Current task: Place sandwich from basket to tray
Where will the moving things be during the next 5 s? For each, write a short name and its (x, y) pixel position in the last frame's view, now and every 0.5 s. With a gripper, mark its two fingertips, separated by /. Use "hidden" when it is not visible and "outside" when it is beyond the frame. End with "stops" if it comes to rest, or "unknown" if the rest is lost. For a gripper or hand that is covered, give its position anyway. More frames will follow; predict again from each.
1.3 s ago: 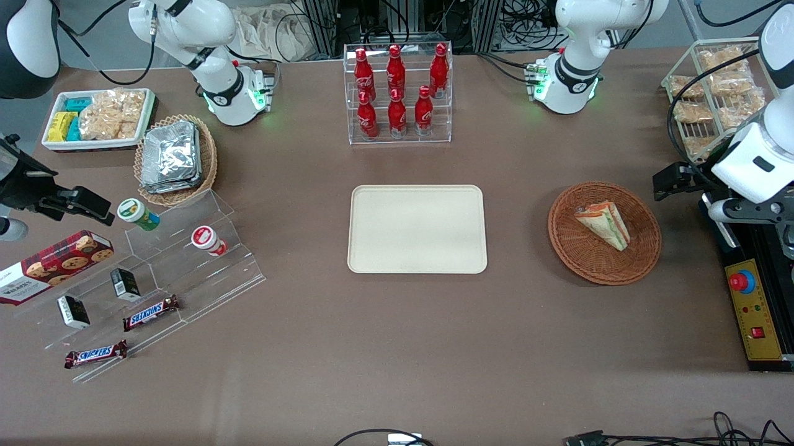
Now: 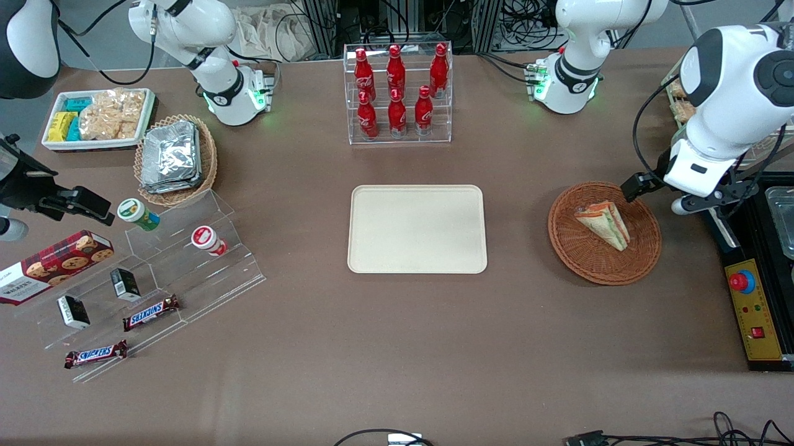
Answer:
wrapped triangular sandwich: (605, 223) (605, 223) (605, 223) (605, 223) (605, 223) (605, 223) (607, 223) (610, 223) (595, 222) (546, 217) (498, 217)
gripper: (629, 199)/(669, 188) (624, 203)/(657, 189) (611, 207)/(639, 192) (605, 217)/(629, 201) (600, 223)/(623, 207) (596, 224)/(616, 209) (598, 222)/(604, 218) (613, 212)/(620, 211) (594, 210)/(601, 211) (543, 201)/(550, 202) (491, 198)/(498, 200)

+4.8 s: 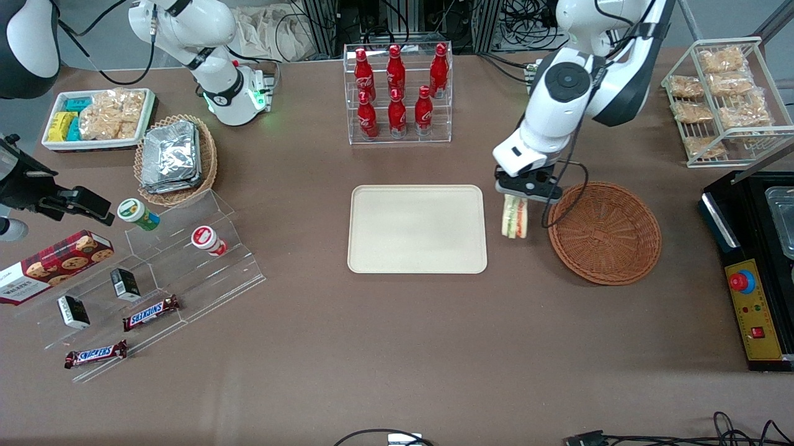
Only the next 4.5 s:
wrapped triangular sandwich: (515, 214) (481, 220) (464, 225) (458, 224) stops
gripper: (514, 198)/(521, 200) (479, 203)/(486, 204) (462, 213)/(468, 214) (455, 216)/(460, 217) (448, 214)/(461, 216) (445, 218)/(476, 220) (472, 242)/(506, 237) (498, 261)/(533, 251) (523, 266)/(558, 255) (550, 267)/(589, 258)

